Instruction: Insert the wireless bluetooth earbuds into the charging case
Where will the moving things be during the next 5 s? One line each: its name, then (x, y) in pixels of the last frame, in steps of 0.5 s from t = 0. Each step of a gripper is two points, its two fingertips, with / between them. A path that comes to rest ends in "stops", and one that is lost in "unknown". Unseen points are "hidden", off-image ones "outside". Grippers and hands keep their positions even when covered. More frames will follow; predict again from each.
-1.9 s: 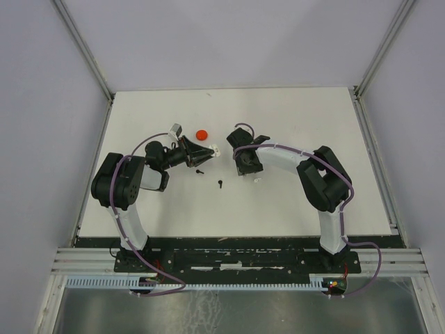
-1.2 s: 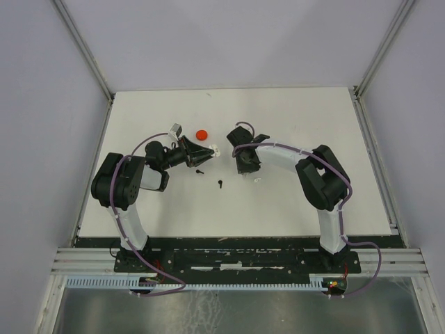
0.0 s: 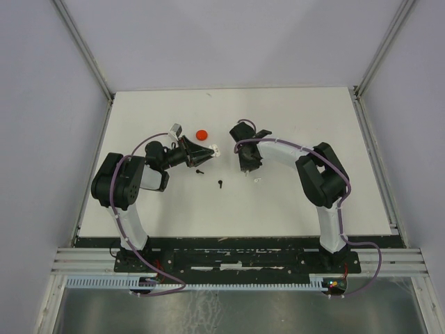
white charging case: (215, 150) (215, 150) (223, 152) (225, 153) (225, 153) stops
white earbud: (246, 173) (248, 172) hidden hidden (229, 145) (225, 146) (225, 147) (225, 148) (226, 149) (225, 148) hidden
robot's left gripper: (214, 154)/(214, 152) (214, 154)/(214, 152) (223, 155)/(223, 152) (224, 155)/(224, 152) (224, 156)/(224, 153) (224, 154)/(224, 151) stops
robot's right gripper: (246, 170)/(250, 170) (249, 168)/(250, 168) (241, 146)/(242, 146) (232, 139)/(233, 139) (229, 143)/(229, 143) (225, 145)/(225, 145) (225, 147)/(225, 146) (226, 148)/(226, 148) (227, 150)/(228, 150) (226, 155)/(231, 148) (243, 134)/(256, 128)

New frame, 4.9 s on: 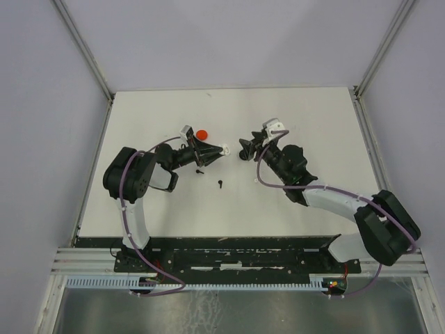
robot's right gripper: (240, 139)/(251, 132) (258, 164)/(273, 159) (267, 182)/(282, 177) (261, 186)/(276, 180) (256, 182)/(271, 176) (253, 178)/(268, 173) (252, 179)/(262, 176) (254, 176)/(261, 175) (255, 175)/(260, 174) (256, 175)/(259, 175) (258, 168)/(261, 167)

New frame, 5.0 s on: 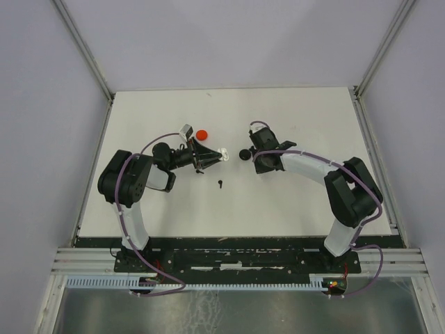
white earbud: hidden hidden (237, 133) (231, 136) (230, 148) (230, 150) (231, 152) stops
robot's right gripper: (258, 170)/(261, 169) (254, 154)/(257, 153) (238, 135)/(240, 133) (229, 138)/(231, 135) (228, 150)/(229, 147) (228, 152)/(229, 149) (229, 153)/(230, 150) stops

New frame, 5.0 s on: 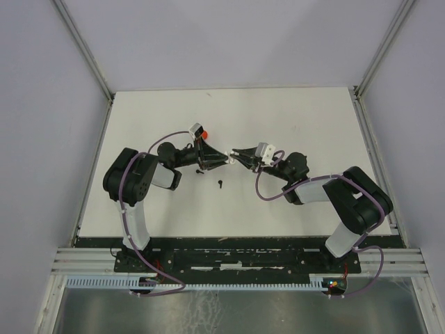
white charging case: (230, 157) (230, 154) (230, 153) (230, 149) (229, 135) (233, 136) (232, 137) (232, 140) (231, 126) (231, 132) (228, 135)
robot's left gripper: (229, 160)/(228, 157) (229, 156)/(228, 154) (229, 156)/(228, 153) (229, 153)/(228, 151) (229, 137)/(228, 134) (232, 138)/(231, 135) (232, 141)/(231, 138) (231, 144)/(230, 141) (231, 130)/(230, 127) (231, 136)/(232, 133) (229, 136)/(230, 133)
robot's right gripper: (230, 155)/(231, 152) (230, 159)/(233, 151) (231, 155)/(239, 140) (253, 127)/(269, 121) (249, 162)/(268, 155) (234, 154)/(252, 148) (231, 147)/(249, 142) (236, 144)/(255, 139) (256, 140)/(279, 137) (254, 155)/(276, 151) (241, 155)/(261, 150)

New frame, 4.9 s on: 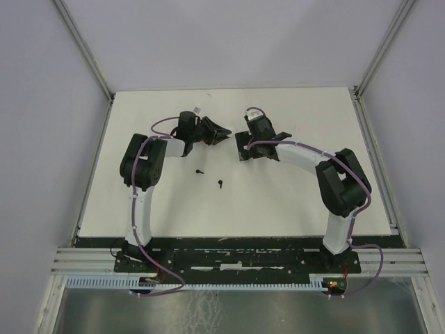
robot's left gripper: (229, 136)/(230, 133) (225, 141)/(228, 136) (218, 146)/(222, 139) (204, 143)/(207, 137) (201, 146)/(204, 140) (201, 148)/(204, 141) (200, 149)/(203, 142) stops
robot's right gripper: (242, 155)/(262, 150) (239, 157)/(258, 152) (235, 158)/(254, 153) (225, 167)/(244, 161) (233, 165)/(253, 158) (227, 161)/(246, 155) (225, 164)/(243, 158) (221, 170)/(239, 163) (230, 163)/(248, 154) (230, 165)/(244, 153) (232, 160)/(241, 152)

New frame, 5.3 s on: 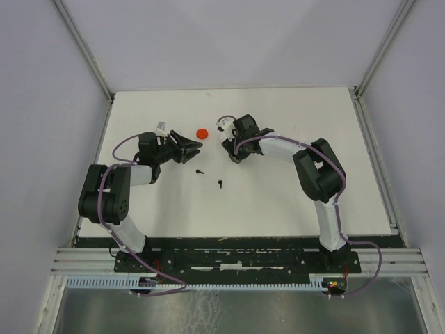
black charging case: hidden hidden (234, 158) (229, 158) (227, 158) (226, 157) (227, 155) (228, 154) (229, 155) (223, 153) (210, 150)
robot's left gripper: (199, 150)/(201, 144) (205, 156)/(207, 150) (215, 162)/(218, 156) (219, 160)/(222, 155) (222, 160)/(225, 156) (224, 159)/(225, 157) (224, 157)/(225, 155) (226, 154)/(226, 153) (228, 157)/(228, 155) (228, 154)/(228, 153) (205, 152)/(205, 150)
robot's right gripper: (234, 159)/(241, 152) (234, 161)/(242, 155) (233, 163)/(241, 157) (227, 164)/(235, 158) (225, 165)/(232, 159) (224, 164)/(232, 158) (231, 152)/(249, 143) (239, 149)/(259, 143) (236, 153)/(255, 147) (236, 155)/(255, 150) (227, 169)/(244, 162)

